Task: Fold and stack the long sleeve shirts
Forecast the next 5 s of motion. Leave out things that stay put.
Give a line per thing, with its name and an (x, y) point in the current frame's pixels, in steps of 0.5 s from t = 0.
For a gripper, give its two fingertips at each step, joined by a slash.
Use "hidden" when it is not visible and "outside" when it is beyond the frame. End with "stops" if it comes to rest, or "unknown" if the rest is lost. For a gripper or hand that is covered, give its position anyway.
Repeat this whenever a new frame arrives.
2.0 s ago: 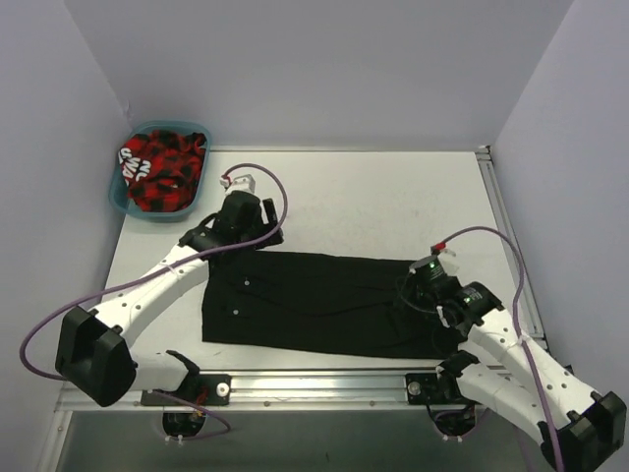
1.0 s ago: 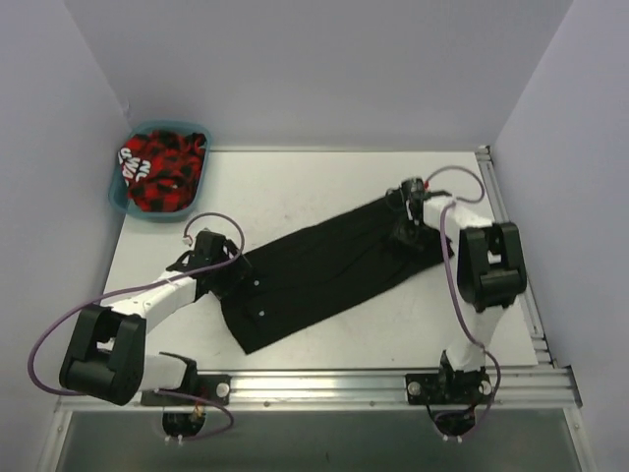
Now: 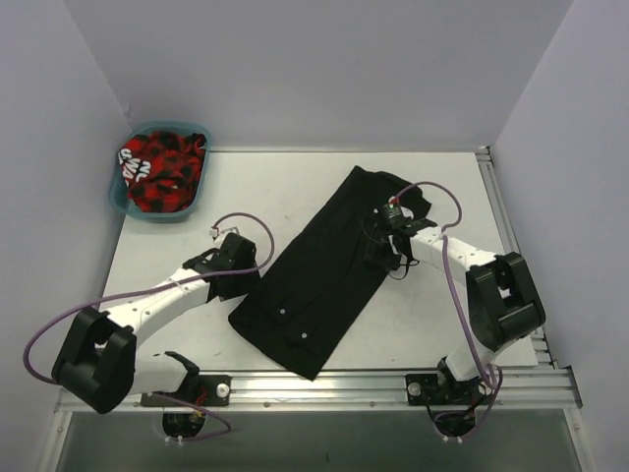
black long sleeve shirt: (331, 268) (348, 266) (354, 271) (355, 272) (353, 270) (346, 266) (337, 266) (337, 265) (338, 252) (339, 248) (340, 246)
robot's left gripper: (237, 292)/(258, 286) (272, 316)/(284, 313) (282, 330)/(305, 327) (291, 262)/(309, 258) (307, 261)/(311, 260) (289, 259)/(292, 258) (273, 266)/(296, 258) (273, 331)/(287, 329) (295, 316)/(306, 313) (278, 323)/(302, 316) (283, 335)/(305, 326)
robot's right gripper: (367, 262)/(378, 266) (384, 246)/(394, 251) (388, 222)/(400, 226) (379, 225)/(390, 229) (376, 230)/(386, 233) (361, 213)/(371, 216) (376, 225)/(393, 230) (369, 313)/(378, 314) (365, 301)/(372, 302) (376, 290)/(399, 297) (380, 317)/(407, 333)

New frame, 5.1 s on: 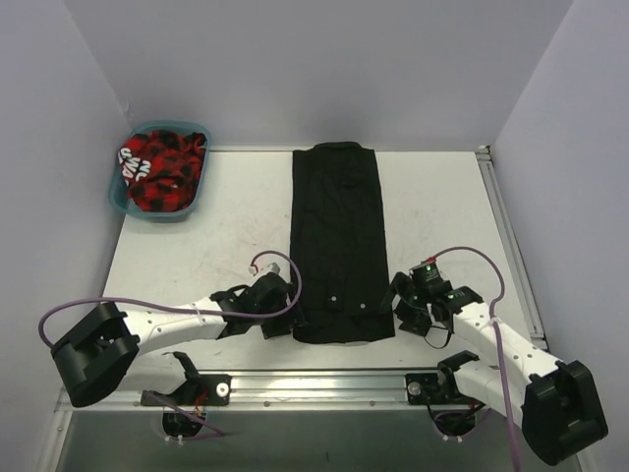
black long sleeve shirt: (340, 245) (340, 245) (340, 246) (340, 246) (342, 250) (340, 249) (337, 241) (338, 231) (338, 227) stops
robot's left gripper: (289, 331)/(311, 322) (293, 319)/(311, 310) (296, 316)/(303, 313) (299, 312)/(306, 309) (303, 311)/(303, 311) (294, 328)/(294, 328) (291, 272)/(291, 272) (299, 242)/(299, 242) (293, 247)/(302, 239) (274, 244)/(297, 228) (276, 273)/(300, 261)
robot's right gripper: (376, 311)/(400, 327) (373, 303)/(385, 313) (379, 310)/(381, 311) (379, 310)/(381, 312) (381, 315)/(383, 317) (386, 328)/(389, 330) (384, 276)/(387, 277) (385, 238)/(387, 239) (374, 234)/(384, 239) (379, 231)/(405, 246) (366, 254)/(385, 272)

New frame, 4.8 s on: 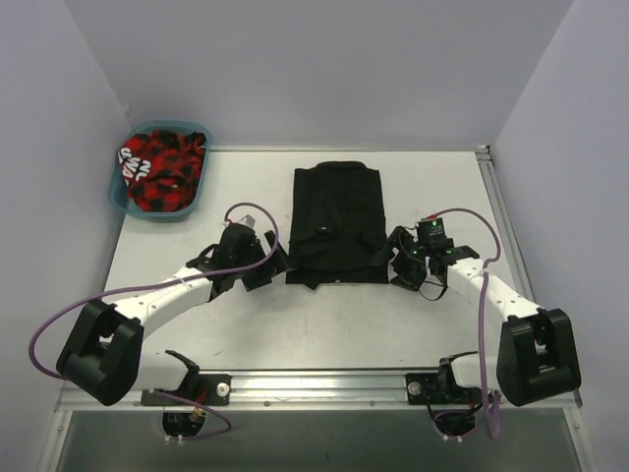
robot's left gripper: (272, 279)/(296, 266) (285, 268)/(310, 257) (300, 246)/(323, 235) (300, 249)/(321, 234) (309, 241)/(325, 222) (306, 247)/(323, 229) (305, 248)/(322, 231) (305, 248)/(322, 231) (304, 247)/(321, 229) (306, 222)/(318, 199) (303, 196)/(311, 171)
robot's right gripper: (370, 262)/(391, 280) (362, 248)/(381, 266) (353, 211)/(370, 230) (349, 185)/(361, 208) (360, 218)/(374, 242) (360, 212)/(377, 233) (353, 226)/(372, 245) (339, 199)/(357, 219) (348, 176)/(365, 197) (369, 221)/(390, 238) (373, 234)/(398, 248)

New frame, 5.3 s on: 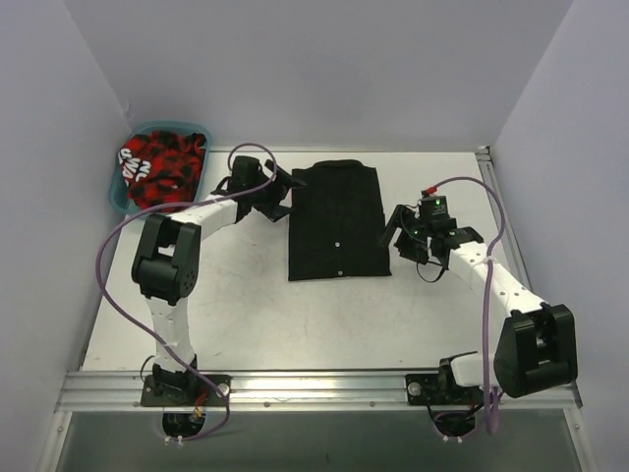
black long sleeve shirt: (338, 221) (338, 221) (342, 227) (345, 233) (348, 239) (351, 244) (352, 248) stops
robot's left gripper: (292, 209)/(305, 185) (280, 255)/(307, 245) (279, 277)/(307, 269) (277, 257)/(305, 249) (309, 196)/(332, 190) (319, 205)/(339, 199) (319, 206)/(339, 199) (300, 207)/(326, 201) (286, 272)/(309, 271) (286, 280)/(306, 281) (290, 285)/(306, 285)
robot's right gripper: (378, 241)/(401, 253) (381, 253)/(393, 259) (385, 268)/(387, 269) (389, 283)/(391, 284) (388, 292)/(390, 292) (389, 301)/(391, 302) (390, 314)/(394, 315) (379, 264)/(401, 268) (356, 208)/(366, 210) (341, 214)/(346, 215) (337, 218)/(341, 219)

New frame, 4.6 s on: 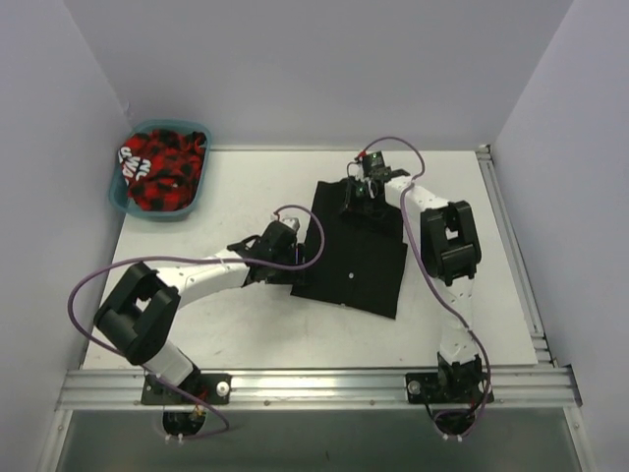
black long sleeve shirt: (353, 249) (353, 249) (352, 249) (351, 249) (350, 249) (350, 249) (335, 248) (318, 263) (311, 270) stops
robot's left gripper: (287, 281)/(307, 282) (294, 286)/(304, 286) (300, 289)/(300, 289) (295, 301)/(295, 301) (283, 300)/(304, 300) (288, 277)/(314, 277) (290, 295)/(306, 293) (259, 320)/(283, 314) (272, 260)/(286, 254) (268, 269)/(285, 262) (250, 276)/(279, 270)
robot's right gripper: (339, 216)/(344, 218) (337, 218)/(341, 219) (337, 218)/(341, 219) (337, 218)/(341, 219) (337, 214)/(348, 217) (372, 231)/(382, 235) (366, 266)/(373, 268) (348, 274)/(358, 275) (345, 257)/(350, 258) (361, 258)/(366, 260) (353, 294)/(367, 296)

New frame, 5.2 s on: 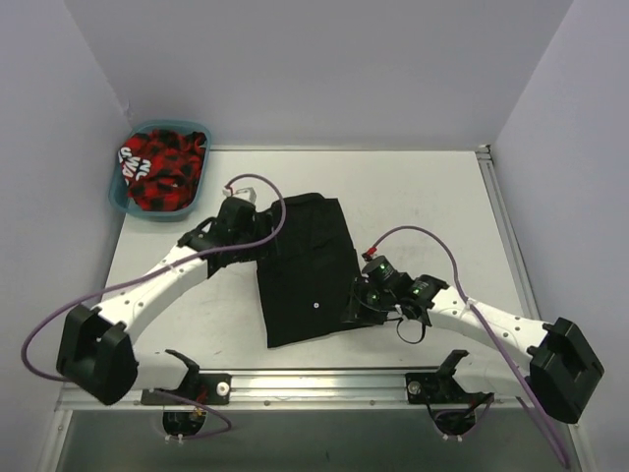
black long sleeve shirt: (311, 270) (311, 270) (311, 270) (310, 270) (309, 271) (309, 270) (309, 268) (304, 277) (300, 283) stops
robot's left gripper: (250, 255)/(279, 250) (273, 298)/(297, 296) (299, 331)/(305, 331) (292, 337)/(295, 336) (283, 322)/(299, 319) (265, 237)/(286, 232) (261, 248)/(272, 244) (258, 311)/(276, 301) (277, 288)/(308, 292) (298, 291)/(327, 310) (328, 300)/(351, 326)
robot's right gripper: (342, 319)/(353, 320) (333, 320)/(340, 322) (328, 323)/(330, 323) (349, 320)/(351, 321) (372, 314)/(375, 315) (345, 325)/(354, 326) (358, 304)/(366, 306) (365, 232)/(373, 234) (377, 261)/(403, 271) (371, 310)/(389, 323) (367, 313)/(370, 315)

